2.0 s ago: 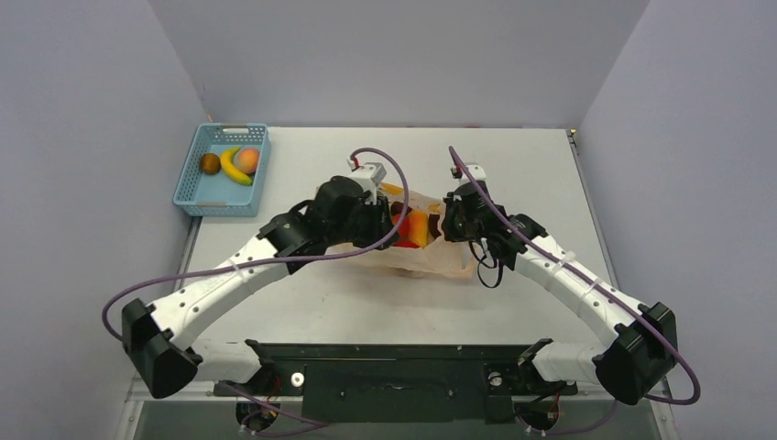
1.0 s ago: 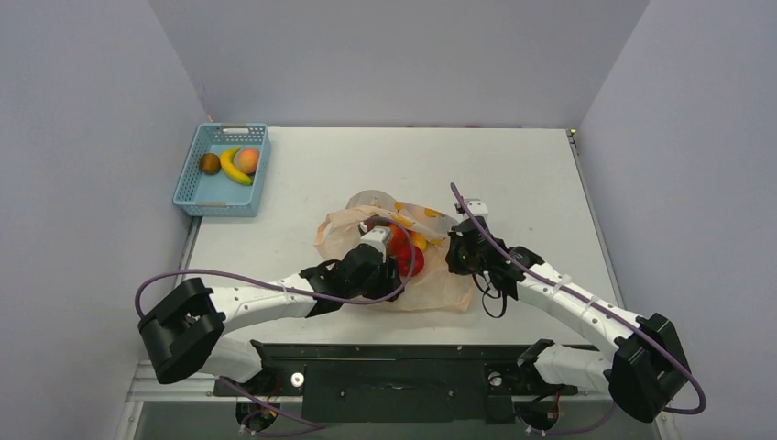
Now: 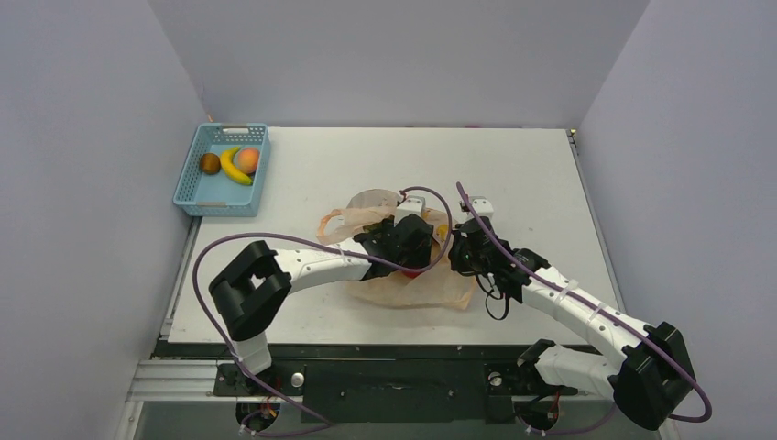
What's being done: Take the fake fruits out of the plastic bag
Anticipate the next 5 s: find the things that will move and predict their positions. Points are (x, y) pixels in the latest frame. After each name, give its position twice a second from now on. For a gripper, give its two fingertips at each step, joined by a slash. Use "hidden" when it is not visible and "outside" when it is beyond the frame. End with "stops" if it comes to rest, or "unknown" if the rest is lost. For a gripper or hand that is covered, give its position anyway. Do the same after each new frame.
round red fruit: (410, 266) (410, 266) (409, 266) (404, 259) (369, 219) (271, 202) (230, 201) (220, 179) (224, 192) stops
robot's left gripper: (401, 250)/(425, 255) (397, 250)/(426, 255) (394, 257)/(421, 262) (392, 251)/(421, 258) (356, 220)/(386, 223) (253, 205)/(281, 190) (217, 208)/(232, 184) (206, 183)/(226, 164) (204, 197)/(231, 177) (200, 185)/(227, 163) (288, 194)/(319, 180)

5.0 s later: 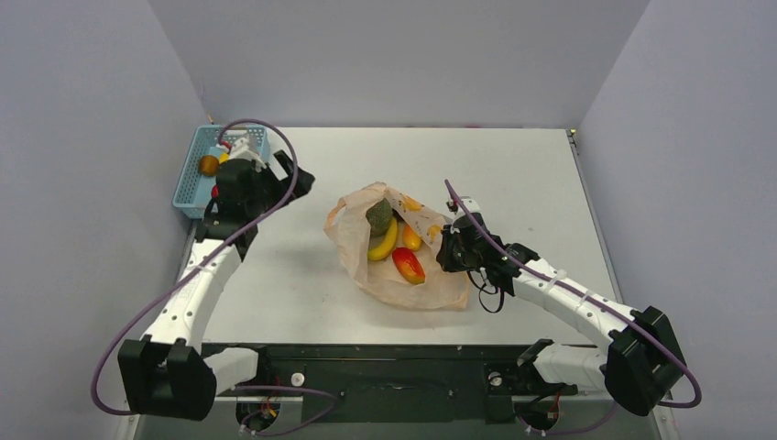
red-orange mango: (408, 265) (408, 266) (410, 269) (415, 271) (414, 272) (413, 273) (411, 275) (410, 276) (367, 233) (282, 201) (234, 190)
robot's left gripper: (283, 191)/(313, 177) (360, 229)/(391, 236) (391, 260)/(423, 268) (393, 268)/(422, 275) (394, 266)/(427, 273) (394, 268)/(422, 273) (399, 265)/(422, 270) (403, 265)/(424, 270) (363, 236)/(380, 235) (268, 203)/(284, 190) (222, 207)/(231, 186)
robot's right gripper: (437, 258)/(439, 258) (437, 259)/(439, 259) (442, 267)/(444, 267) stops

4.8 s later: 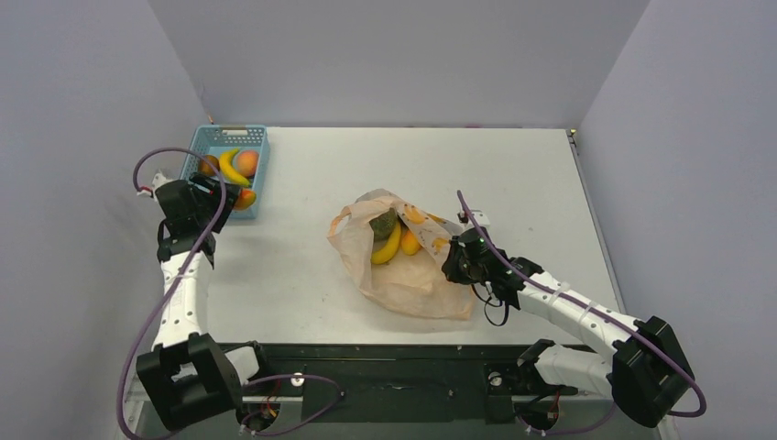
translucent orange plastic bag: (403, 255) (404, 254) (404, 253) (404, 253) (404, 253) (407, 254) (413, 255) (419, 257) (415, 258) (414, 258) (408, 257)
red-orange mango: (238, 196) (225, 179) (221, 181) (217, 183) stops
robot's left gripper: (227, 207)/(238, 187) (211, 185)/(223, 167) (214, 191)/(229, 175) (206, 197)/(230, 174) (221, 178)/(249, 159) (302, 180)/(334, 177) (369, 243)/(396, 256) (389, 253)/(417, 268) (395, 229)/(425, 244) (398, 221)/(425, 235) (419, 249)/(445, 258)

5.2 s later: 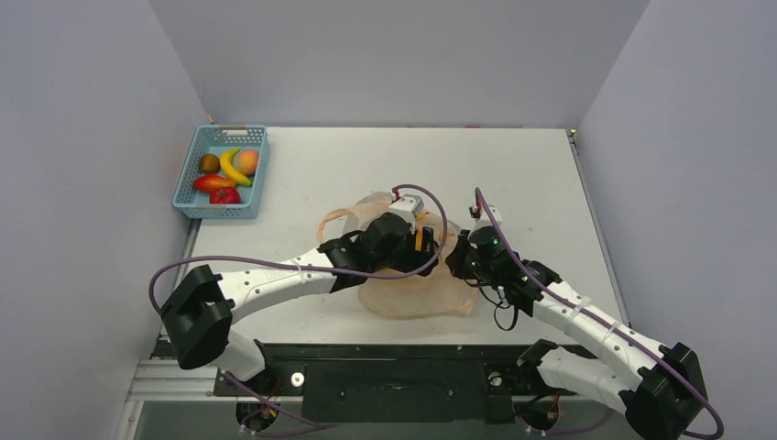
yellow-orange mango: (419, 241) (420, 241) (421, 241) hidden hidden (416, 255) (383, 232) (312, 202) (239, 185) hidden (216, 172)
yellow banana: hidden hidden hidden hidden hidden (402, 262) (388, 250) (391, 246) stops
robot's left gripper: (411, 253)/(436, 260) (403, 245)/(430, 254) (403, 234)/(429, 247) (410, 234)/(426, 243) (415, 237)/(432, 246) (400, 267)/(417, 275) (373, 229)/(387, 235) (291, 198)/(309, 197) (232, 210)/(254, 203) (198, 191)/(213, 176) (202, 172)/(215, 154)

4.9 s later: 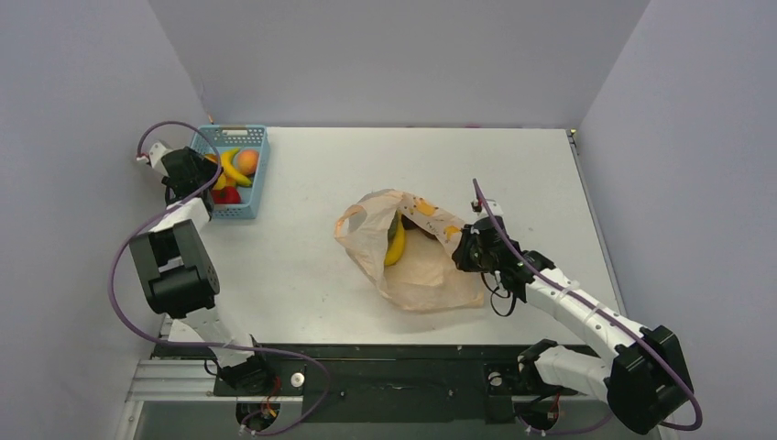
yellow banana: (396, 243) (397, 243) (397, 243) (397, 243) (397, 243) hidden hidden hidden hidden (404, 241) (413, 250)
robot's left gripper: (203, 180)/(214, 165) (196, 172)/(216, 147) (242, 172)/(263, 149) (314, 193)/(342, 192) (388, 239)/(419, 263) (404, 253)/(431, 279) (393, 248)/(422, 270) (381, 247)/(408, 267) (384, 255)/(401, 269) (397, 265)/(403, 270) (401, 255)/(409, 258)

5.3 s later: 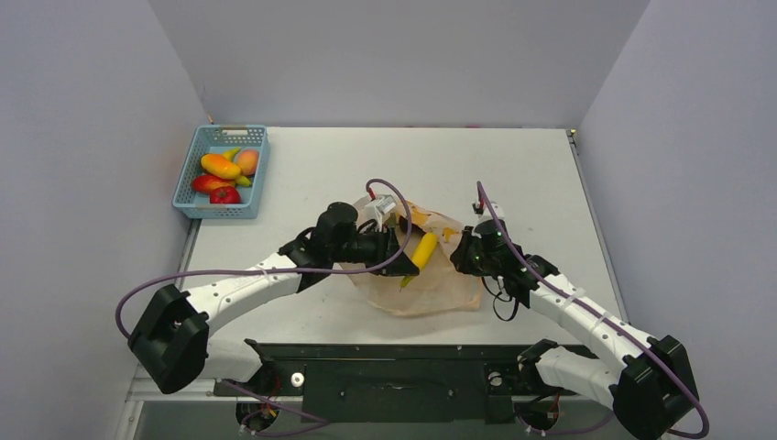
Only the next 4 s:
yellow banana: (420, 258) (415, 237) (320, 195) (254, 191) (233, 172) hidden hidden (226, 174) (224, 177)
robot's left gripper: (413, 269)/(418, 270) (404, 253)/(407, 256) (316, 196)/(321, 197) (243, 201)/(250, 196) (236, 182)/(242, 177) (226, 158)/(234, 154) (226, 168)/(234, 165) (227, 170)/(235, 167) (216, 178)/(245, 169)

